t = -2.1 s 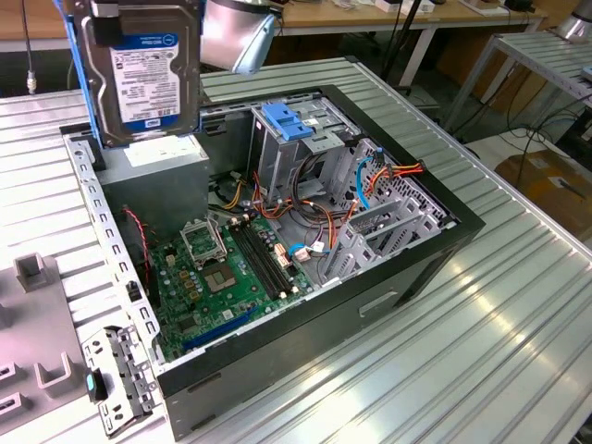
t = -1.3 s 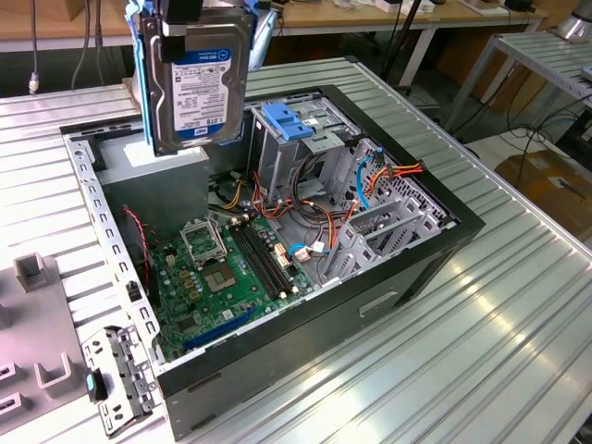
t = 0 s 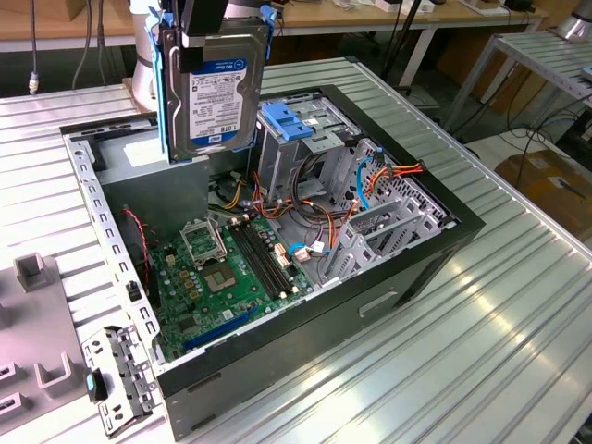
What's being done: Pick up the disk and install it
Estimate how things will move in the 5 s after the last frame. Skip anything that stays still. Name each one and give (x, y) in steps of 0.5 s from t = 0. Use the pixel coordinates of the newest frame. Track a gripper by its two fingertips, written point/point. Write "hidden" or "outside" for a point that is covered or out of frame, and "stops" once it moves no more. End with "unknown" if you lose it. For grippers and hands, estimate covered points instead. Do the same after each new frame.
hard disk in blue caddy: (212, 88) (212, 88) (213, 89) (216, 92) (222, 99) (227, 105) (227, 105) (227, 105) (230, 109) (236, 114) (247, 120)
gripper: (181, 56)/(192, 71) (181, 56)/(192, 71) (182, 57)/(193, 72) (186, 62)/(197, 77) (191, 68)/(202, 84) (195, 73)/(207, 89) (196, 74)/(207, 90) (196, 74)/(207, 90) (198, 76)/(209, 92) (206, 86)/(218, 103) (213, 96)/(226, 114)

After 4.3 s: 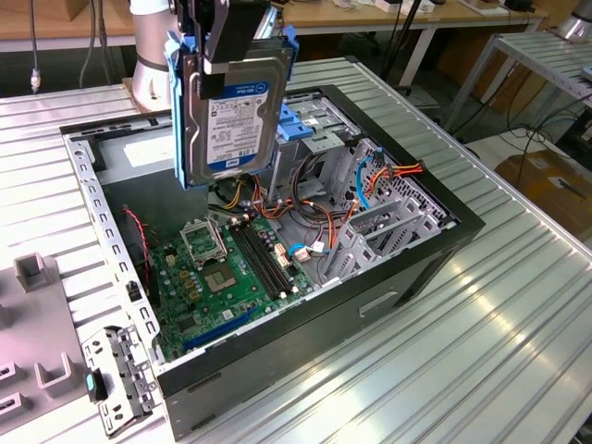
hard disk in blue caddy: (232, 112) (243, 117) (254, 123) (265, 129) (276, 134) (288, 140) (299, 146) (318, 147) (337, 147) (346, 152) (358, 154)
gripper: (202, 81)/(214, 98) (211, 93)/(224, 111) (219, 97)/(233, 115) (237, 94)/(250, 112) (248, 92)/(262, 110) (257, 97)/(271, 114) (274, 113)/(290, 132) (298, 113)/(314, 131) (318, 111)/(334, 128) (329, 120)/(347, 138) (342, 129)/(359, 147)

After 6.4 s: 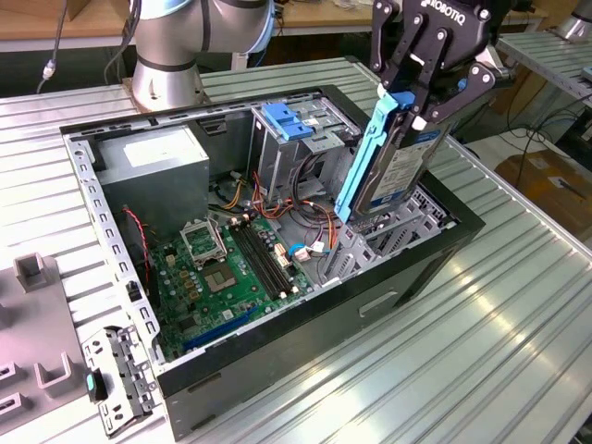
hard disk in blue caddy: (395, 156) (400, 156) (405, 157) (410, 160) (409, 165) (407, 169) (405, 172) (404, 174) (403, 176) (402, 179) (401, 181)
gripper: (385, 125)/(403, 142) (392, 124)/(410, 141) (394, 126)/(412, 143) (400, 130)/(418, 146) (404, 135)/(421, 150) (400, 140)/(417, 156) (397, 144)/(414, 159) (397, 146)/(413, 161) (395, 149)/(411, 165) (393, 153)/(409, 169) (391, 157)/(407, 172)

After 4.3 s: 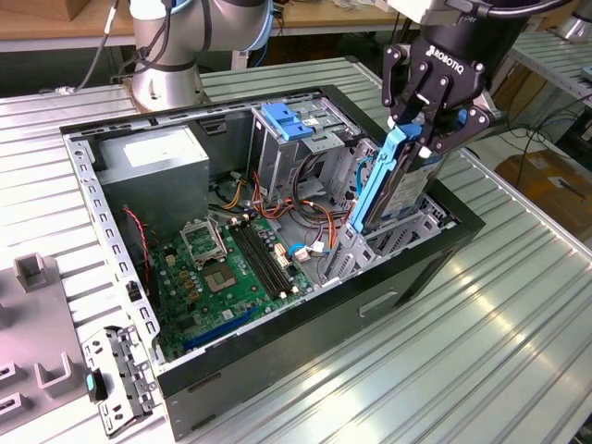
hard disk in blue caddy: (402, 178) (401, 180) (400, 182) (400, 183) (399, 184) (399, 185) (398, 188) (396, 190) (395, 193) (372, 241) (372, 241)
gripper: (394, 152)/(410, 167) (392, 156)/(408, 171) (391, 157)/(407, 173) (391, 158)/(407, 173) (391, 158)/(407, 173) (390, 159)/(406, 175) (387, 165)/(403, 180) (385, 169)/(400, 184) (385, 169)/(400, 184) (384, 169)/(400, 186) (380, 174)/(399, 193)

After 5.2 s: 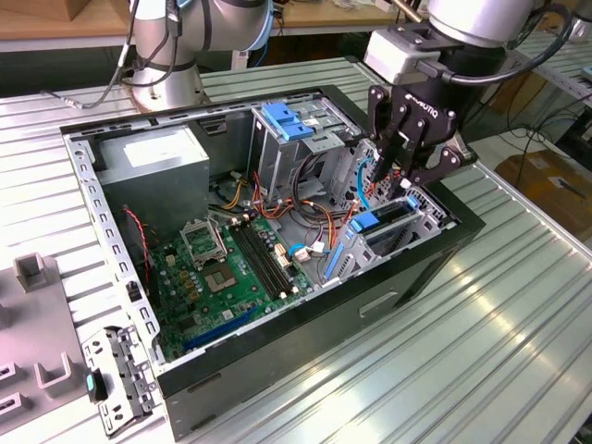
gripper: (379, 177)/(396, 196) (382, 190)/(386, 195) (381, 198)/(381, 198) (379, 202)/(379, 202) (379, 202)/(379, 203) (379, 202)/(379, 203) (379, 202)/(379, 203) (385, 200)/(386, 200) (389, 198)/(390, 199) stops

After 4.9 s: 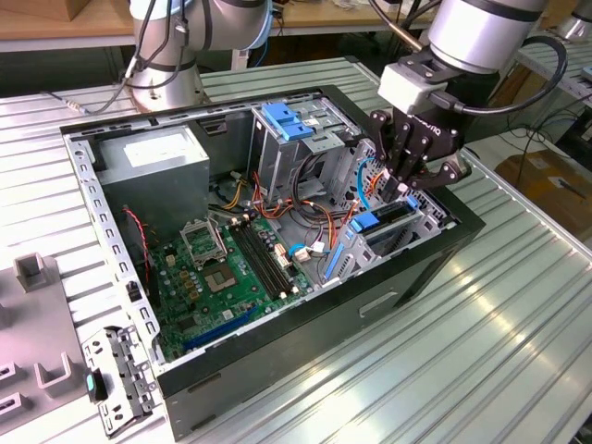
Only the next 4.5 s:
gripper: (391, 195)/(392, 195) (392, 194)/(393, 194) (398, 191)/(398, 191) (403, 188)/(403, 188) (404, 187)/(404, 187) (406, 184)/(406, 184) (409, 182)/(409, 182) (416, 179)/(416, 179) (432, 167)/(432, 168) (431, 167)/(432, 167)

